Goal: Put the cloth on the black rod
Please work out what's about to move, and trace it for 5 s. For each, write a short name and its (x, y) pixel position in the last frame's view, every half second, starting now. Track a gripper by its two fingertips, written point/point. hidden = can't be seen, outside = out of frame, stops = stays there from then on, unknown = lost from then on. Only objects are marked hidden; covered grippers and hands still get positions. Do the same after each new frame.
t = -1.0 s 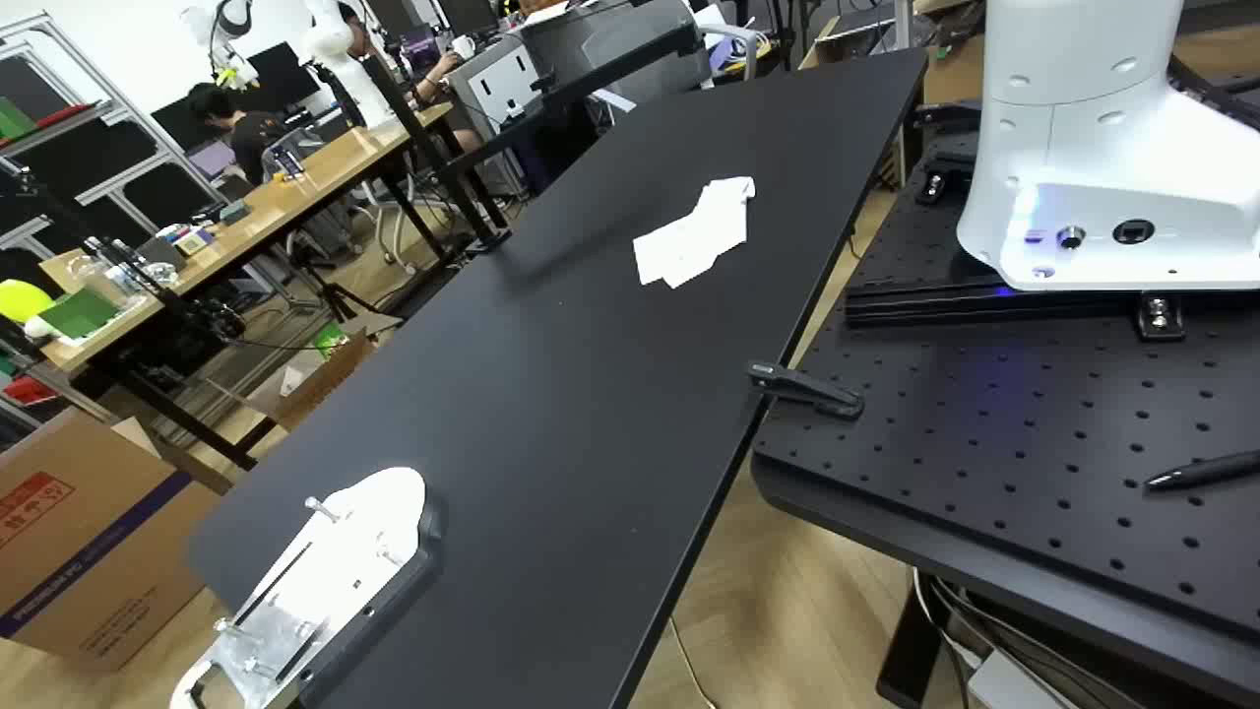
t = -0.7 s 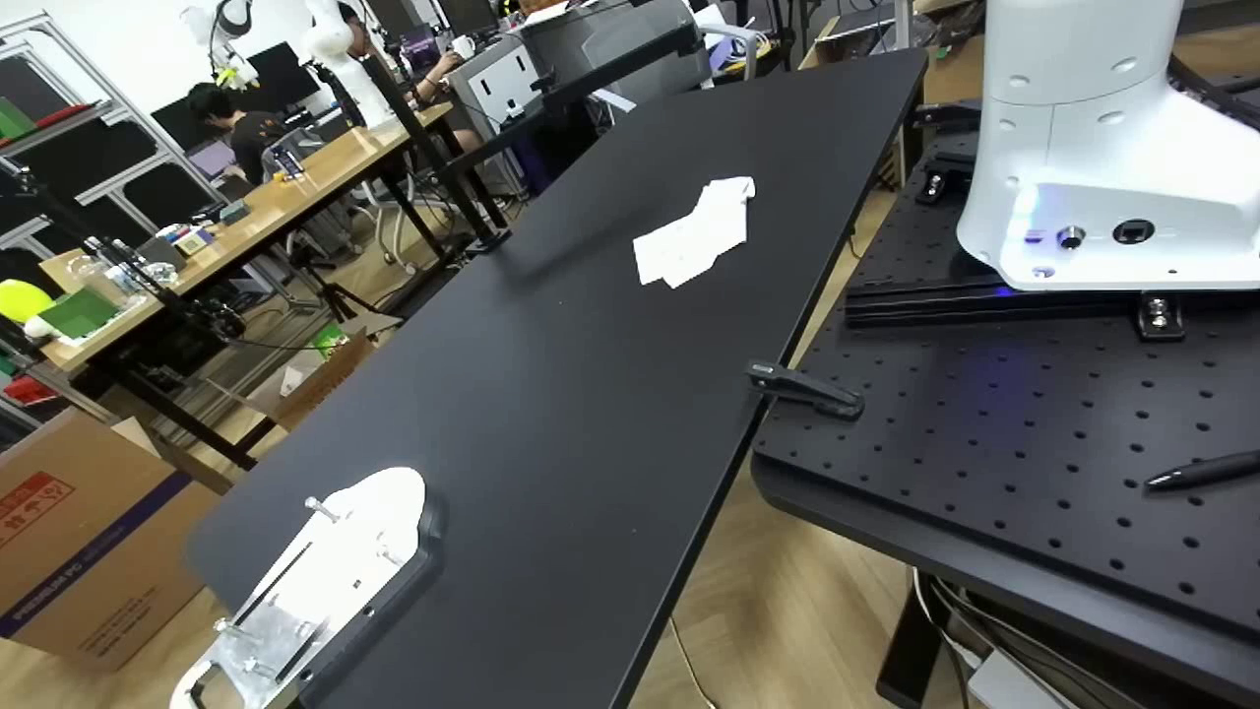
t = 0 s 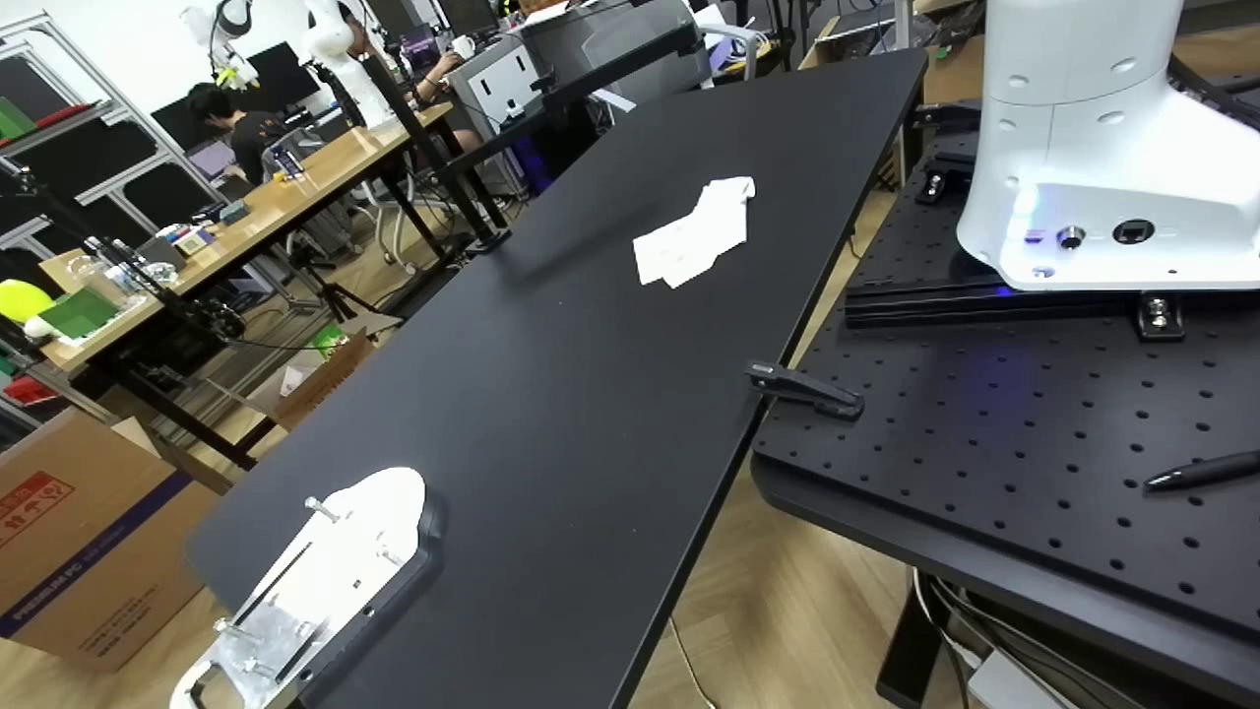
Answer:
white cloth: (697, 234) (697, 234) (697, 234) (697, 234) (697, 234) (697, 234) (693, 234) (683, 232) (673, 230) (636, 139) (571, 35)
robot gripper: outside (559, 59)/(606, 22) (646, 142)/(685, 93) (644, 146)/(684, 97) (673, 179)/(721, 138) (686, 210)/(741, 176) (690, 225)/(740, 197) (684, 218)/(711, 203) (677, 211)/(681, 209) (624, 122)/(628, 120) (563, 8)/(567, 6)

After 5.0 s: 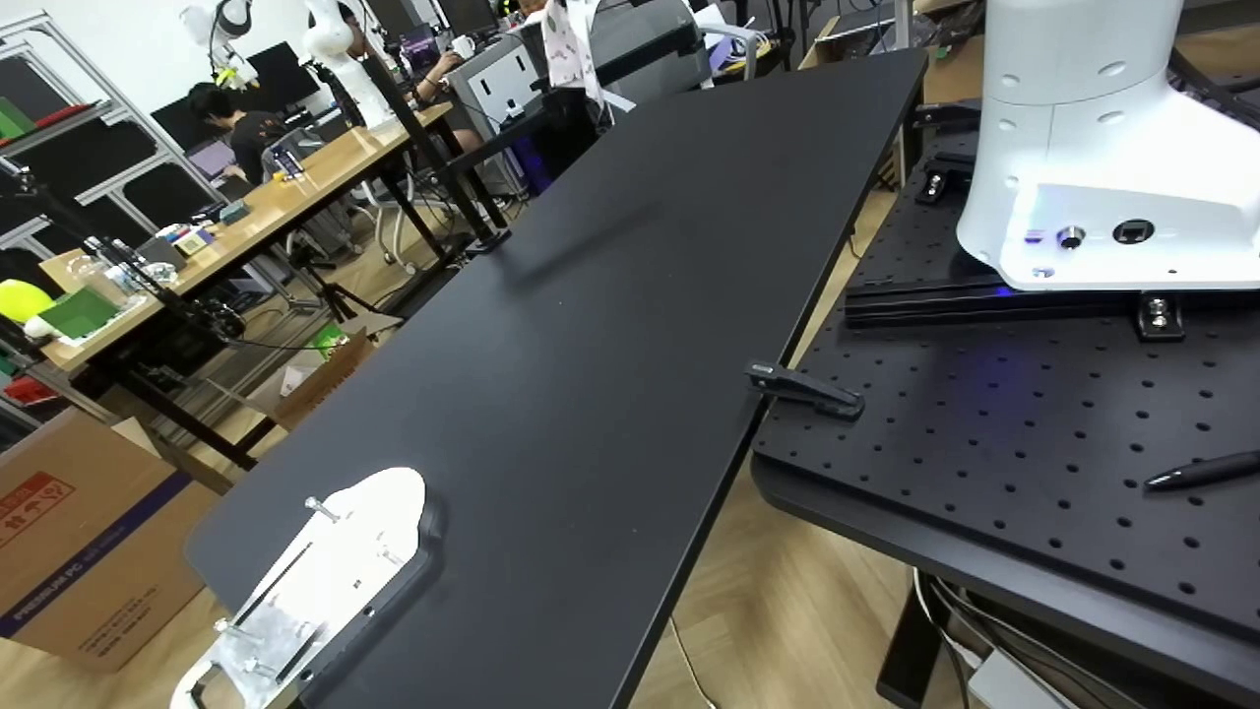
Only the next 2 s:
white cloth: (571, 35) (599, 9) (636, 22) (652, 38) (661, 47)
robot gripper: (563, 8)/(567, 6) outside outside (637, 18)/(642, 15) (652, 26)/(669, 10)

